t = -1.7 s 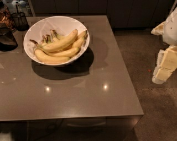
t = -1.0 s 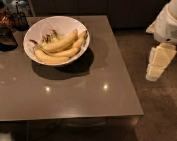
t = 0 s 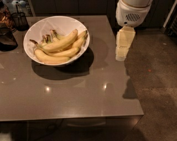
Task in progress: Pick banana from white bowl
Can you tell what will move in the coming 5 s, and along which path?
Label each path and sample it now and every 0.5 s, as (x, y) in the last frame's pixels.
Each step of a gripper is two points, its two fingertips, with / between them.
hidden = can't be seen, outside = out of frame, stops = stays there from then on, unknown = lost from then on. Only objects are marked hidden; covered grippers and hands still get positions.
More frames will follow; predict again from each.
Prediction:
white robot gripper with beige fingers: (120, 59)/(120, 21) (112, 56)/(112, 19) (108, 54)/(106, 19) (103, 52)/(101, 18) (97, 47)/(92, 16) (91, 46)/(85, 16) (86, 44)/(77, 17) (79, 43)/(70, 18) (70, 42)/(63, 18) (65, 42)/(58, 19) (64, 43)/(58, 20)

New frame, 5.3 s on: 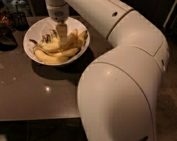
yellow banana with long dark stem: (58, 44) (58, 44) (58, 44) (58, 44) (58, 43) (58, 43) (58, 43) (61, 42) (71, 38) (73, 36) (75, 34)
white robot gripper with beige fingers: (64, 44)/(59, 20) (66, 44)/(61, 21) (67, 44)/(63, 21) (68, 47)/(64, 29) (68, 48)/(65, 33) (68, 48)/(65, 36) (68, 48)/(65, 38) (70, 47)/(68, 37) (76, 45)/(76, 35) (77, 44)/(78, 33) (79, 43)/(81, 32)

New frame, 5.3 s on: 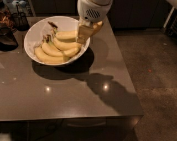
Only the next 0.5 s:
yellow banana with long dark stem: (77, 33) (81, 36)
white robot gripper with beige fingers: (80, 43)/(83, 31) (81, 48)/(85, 35)

